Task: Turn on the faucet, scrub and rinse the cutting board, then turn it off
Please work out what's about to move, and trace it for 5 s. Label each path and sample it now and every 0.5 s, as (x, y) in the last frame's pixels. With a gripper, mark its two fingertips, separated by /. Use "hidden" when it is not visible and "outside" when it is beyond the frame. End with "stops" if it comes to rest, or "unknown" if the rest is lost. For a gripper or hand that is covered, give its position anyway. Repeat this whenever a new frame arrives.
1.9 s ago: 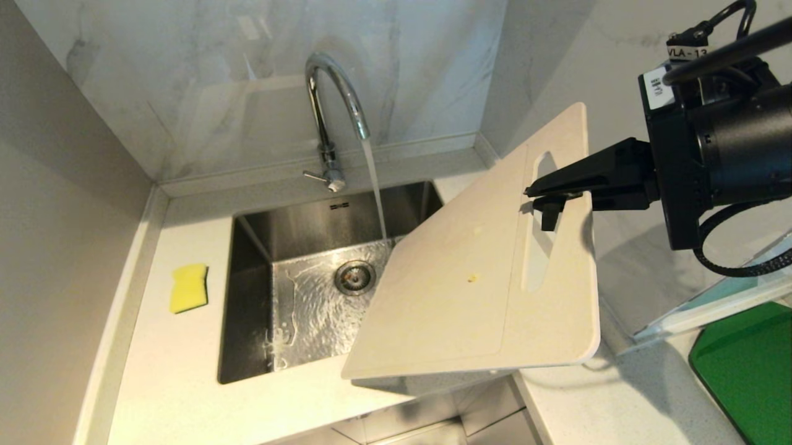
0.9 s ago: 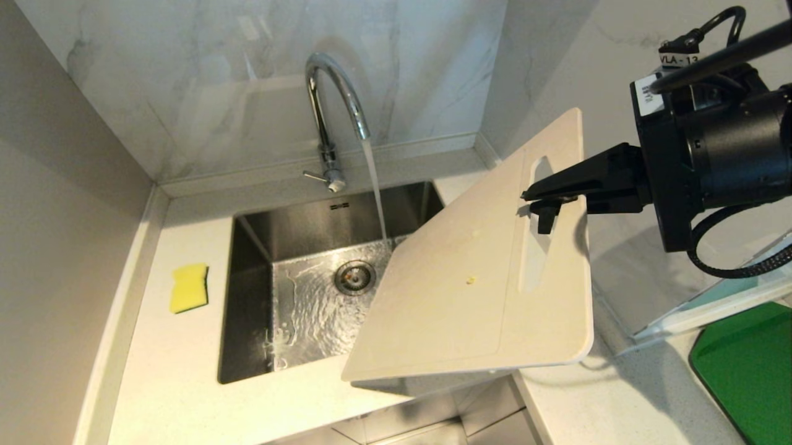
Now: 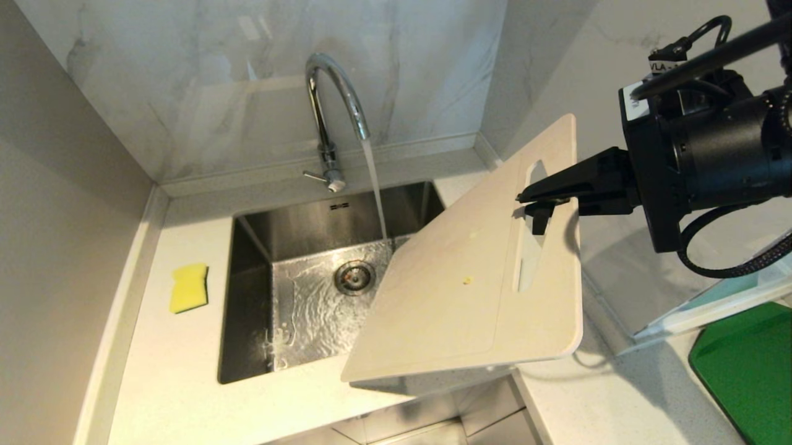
beige cutting board: (478, 272) (470, 266) (452, 241) (428, 219) (418, 212) (421, 209) (425, 207) (435, 198) (478, 193) (507, 190) (492, 139)
robot's right gripper: (524, 197)/(528, 204) (515, 194)/(518, 200) (501, 175)/(504, 181) (468, 164)/(471, 169) (454, 166)/(456, 170) (452, 171)/(454, 174) (453, 171)/(456, 175) (478, 141)/(481, 146) (541, 117)/(545, 123) (578, 101)/(581, 109) (572, 22)/(575, 31)

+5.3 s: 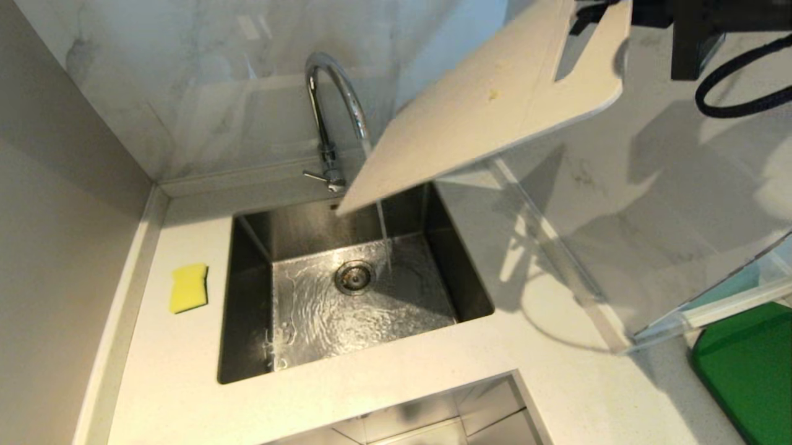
beige cutting board: (483, 105) (502, 167) (526, 216) (536, 254) (523, 277) (516, 300) (509, 324) (497, 344) (488, 353) (476, 352) (460, 355)
robot's right gripper: (580, 6)/(582, 15) (578, 85)/(579, 92) (580, 115)/(584, 121) (583, 162)/(587, 167) (576, 193)/(580, 197) (575, 221)/(579, 224) (592, 279)/(597, 280) (596, 319)/(602, 320) (591, 333)/(600, 335) (579, 333)/(587, 335) (567, 344)/(575, 346)

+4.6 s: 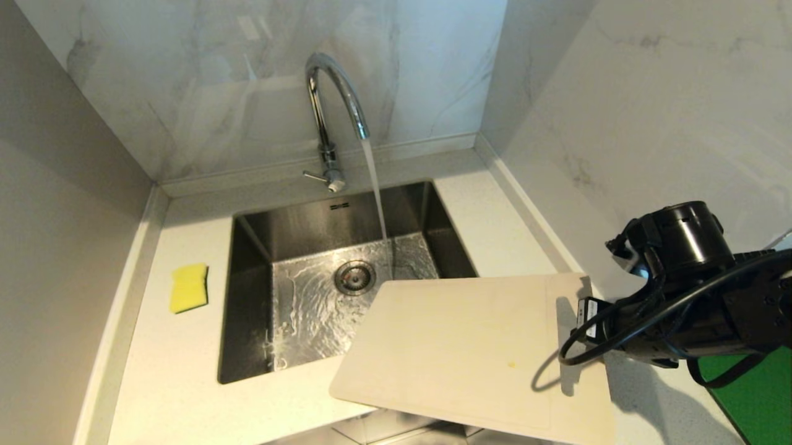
beige cutting board: (474, 351) (456, 356) (441, 361) (433, 363) (428, 361) stops
robot's right gripper: (578, 337)/(586, 339) (562, 348)/(570, 350) (540, 356)/(547, 358) (533, 359)/(543, 361) (518, 353)/(558, 362) (514, 335)/(566, 348) (536, 331)/(585, 342) (586, 317)/(588, 318) (624, 306)/(626, 307) (671, 306)/(674, 307) (732, 314)/(735, 314)

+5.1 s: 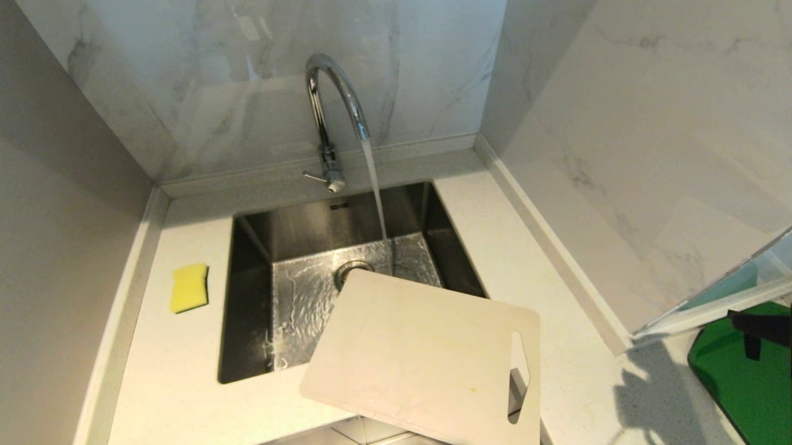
robot's right gripper: (735, 319)/(738, 319) (770, 337)/(772, 337) outside outside outside outside stops

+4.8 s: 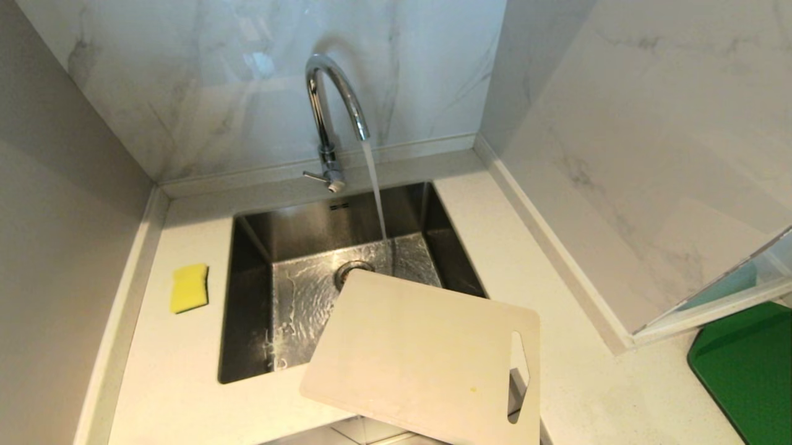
beige cutting board: (427, 360) (427, 360) (427, 360) (427, 360) (427, 360) (427, 377) (426, 409) stops
robot's left gripper: outside outside outside outside outside outside outside outside outside (119, 311)/(120, 312) (206, 246)/(207, 246)

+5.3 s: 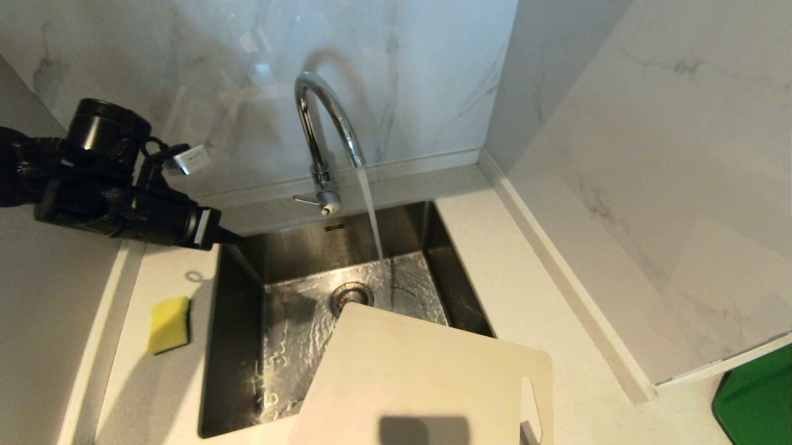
robot's left gripper: (243, 248)/(244, 248) (276, 230)/(276, 230) (287, 226)/(287, 226) (292, 219)/(293, 219) (301, 212)/(302, 212) (300, 208)/(301, 208) (301, 203)/(301, 203) (304, 195)/(304, 195) (299, 202)/(300, 202) stops

